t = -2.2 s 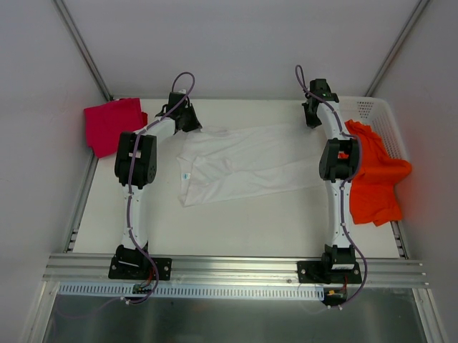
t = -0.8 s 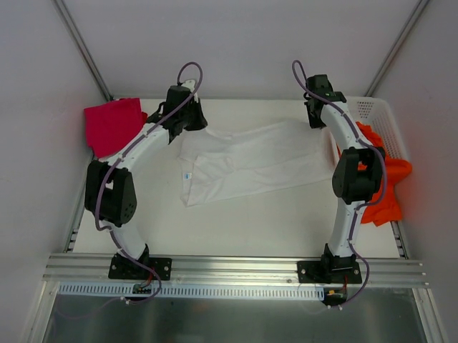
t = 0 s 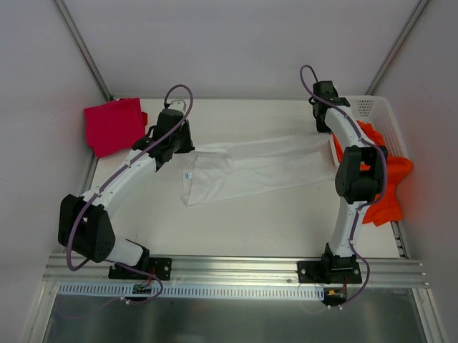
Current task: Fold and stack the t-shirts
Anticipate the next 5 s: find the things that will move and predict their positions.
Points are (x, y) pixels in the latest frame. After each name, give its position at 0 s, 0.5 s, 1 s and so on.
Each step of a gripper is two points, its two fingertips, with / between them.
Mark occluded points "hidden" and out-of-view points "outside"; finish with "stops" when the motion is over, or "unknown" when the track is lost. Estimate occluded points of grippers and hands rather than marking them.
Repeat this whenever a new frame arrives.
white t-shirt: (254, 169) (251, 174) (248, 176) (246, 176) (245, 176) (244, 174) (236, 165) (233, 162) (233, 162) (234, 162) (236, 156)
white plastic basket: (369, 131) (367, 129) (368, 131) (363, 135) stops
orange t-shirt: (373, 174) (379, 164) (373, 170) (368, 175) stops
robot's left gripper: (191, 143)/(192, 143) (188, 162)/(189, 162) (186, 166)/(187, 166) (171, 165)/(197, 163) (187, 163)/(196, 162) (200, 164)/(201, 164) (188, 133)/(189, 133) (191, 108)/(206, 105) (183, 93)/(205, 87) (187, 176)/(209, 170) (189, 161)/(210, 156)
robot's right gripper: (332, 133)/(332, 133) (328, 160)/(328, 160) (319, 165)/(343, 161) (325, 138)/(353, 135) (305, 157)/(335, 155) (292, 188)/(318, 188) (301, 199)/(328, 199) (303, 198)/(331, 199) (289, 193)/(316, 194) (293, 198)/(319, 200) (297, 202)/(324, 204)

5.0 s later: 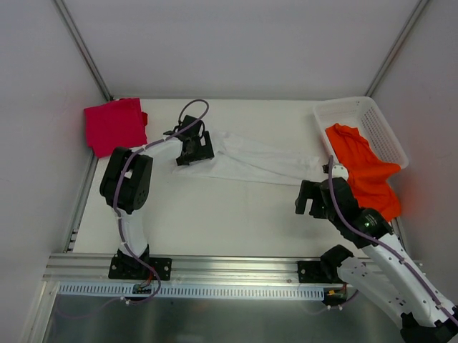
white t-shirt: (236, 157) (232, 141) (232, 141) (232, 141) (232, 141) (232, 141) (228, 144) (216, 153) (206, 161) stops
robot's left gripper: (189, 163)/(210, 158) (187, 124)/(207, 118) (183, 85)/(205, 77) (222, 186)/(243, 179) (241, 188)/(260, 176) (266, 185)/(275, 178) (266, 185)/(267, 184) (225, 200)/(226, 200) (186, 207)/(196, 203) (176, 213)/(199, 207) (170, 217)/(193, 211)
robot's right gripper: (297, 202)/(323, 204) (299, 205)/(325, 207) (289, 206)/(314, 209) (291, 206)/(316, 209) (299, 212)/(323, 217) (304, 215)/(328, 220) (304, 215)/(328, 221) (293, 215)/(317, 220) (249, 210)/(275, 202) (225, 217)/(249, 206) (199, 213)/(222, 202)

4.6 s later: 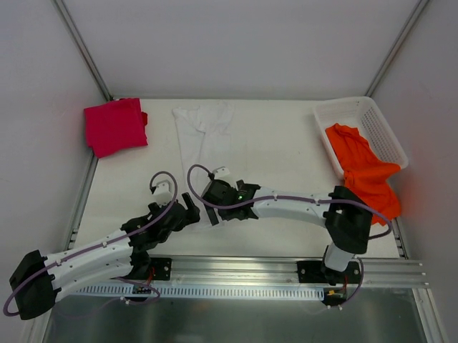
white t-shirt: (205, 162) (205, 162) (205, 162) (208, 164) (210, 166) (214, 168) stops
robot's left gripper: (175, 214)/(198, 208) (170, 217)/(193, 211) (173, 218)/(194, 212) (172, 218)/(194, 212) (172, 219)/(194, 213) (172, 219)/(194, 213) (172, 220)/(194, 213) (172, 220)/(194, 214) (171, 220)/(193, 214) (177, 216)/(199, 210) (205, 218)/(222, 214)
robot's right gripper: (216, 216)/(240, 206) (199, 213)/(222, 202) (205, 207)/(208, 205) (223, 205)/(224, 204) (248, 198)/(249, 197) (265, 195)/(266, 195) (263, 193)/(263, 193) (234, 208)/(235, 208) (223, 227)/(245, 217) (233, 212)/(259, 204) (258, 208)/(282, 208)

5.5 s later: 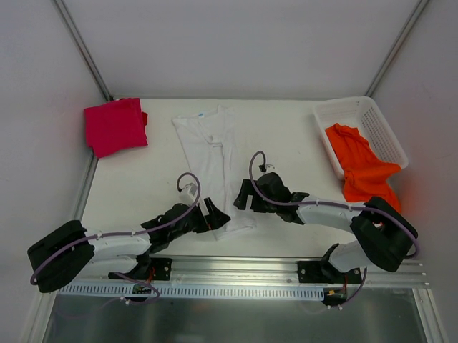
white t-shirt: (215, 169) (218, 172) (219, 176) (218, 185) stops
robot's left gripper: (213, 219)/(229, 216) (218, 223)/(234, 220) (224, 227)/(225, 227) (204, 227)/(205, 227) (192, 237)/(192, 237) (184, 243)/(206, 241) (198, 254)/(216, 254) (208, 259)/(212, 259) (204, 257)/(222, 257) (197, 250)/(219, 252) (186, 246)/(208, 248)
robot's right gripper: (235, 203)/(255, 205) (256, 214)/(257, 214) (256, 220)/(256, 220) (236, 241)/(236, 241) (246, 238)/(247, 238) (245, 234)/(246, 234) (233, 238)/(255, 237) (249, 241)/(250, 241) (238, 243)/(263, 242) (239, 244)/(265, 244) (243, 244)/(265, 242)

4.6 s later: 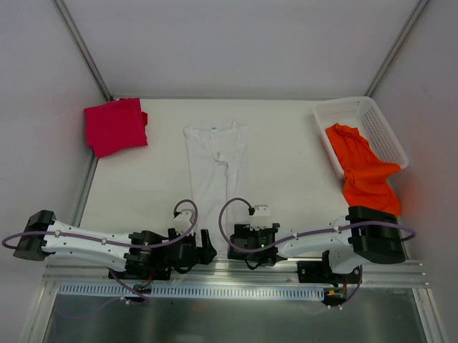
white t-shirt: (218, 189) (218, 189) (218, 189) (218, 189) (218, 188) (218, 186) (218, 174) (218, 169) (218, 166) stops
robot's left gripper: (194, 249)/(216, 251) (185, 245)/(206, 247) (187, 246)/(207, 247) (200, 246)/(217, 246) (209, 250)/(209, 250) (212, 233)/(212, 233) (201, 210)/(202, 210) (207, 185)/(208, 185) (207, 169)/(207, 168) (194, 168)/(212, 166) (182, 160)/(204, 156)
robot's right gripper: (241, 245)/(266, 244) (243, 243)/(262, 241) (243, 243)/(258, 242) (239, 245)/(249, 244) (245, 245)/(245, 245) (234, 232)/(234, 232) (235, 211)/(235, 211) (229, 183)/(229, 183) (232, 168)/(232, 168) (227, 165)/(249, 165) (238, 158)/(261, 158)

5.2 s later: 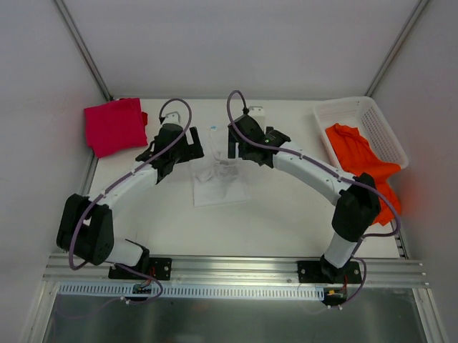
white t-shirt: (218, 165) (218, 165) (218, 165) (218, 165) (218, 165) (221, 167) (232, 178) (233, 179) (232, 176) (229, 172) (230, 168)
robot's left gripper: (178, 153)/(201, 149) (189, 195)/(211, 193) (185, 209)/(207, 205) (187, 205)/(209, 200) (193, 199)/(214, 194) (201, 200)/(204, 200) (207, 205)/(207, 205) (209, 200)/(210, 200) (209, 183)/(210, 183) (201, 158)/(202, 157) (208, 146)/(209, 146)
robot's right gripper: (235, 151)/(260, 151) (239, 197)/(256, 194) (252, 207)/(269, 206) (243, 194)/(258, 196) (236, 188)/(248, 190) (247, 196)/(247, 196) (257, 210)/(257, 210) (267, 210)/(267, 210) (263, 190)/(263, 190) (257, 162)/(257, 162) (259, 155)/(259, 155)

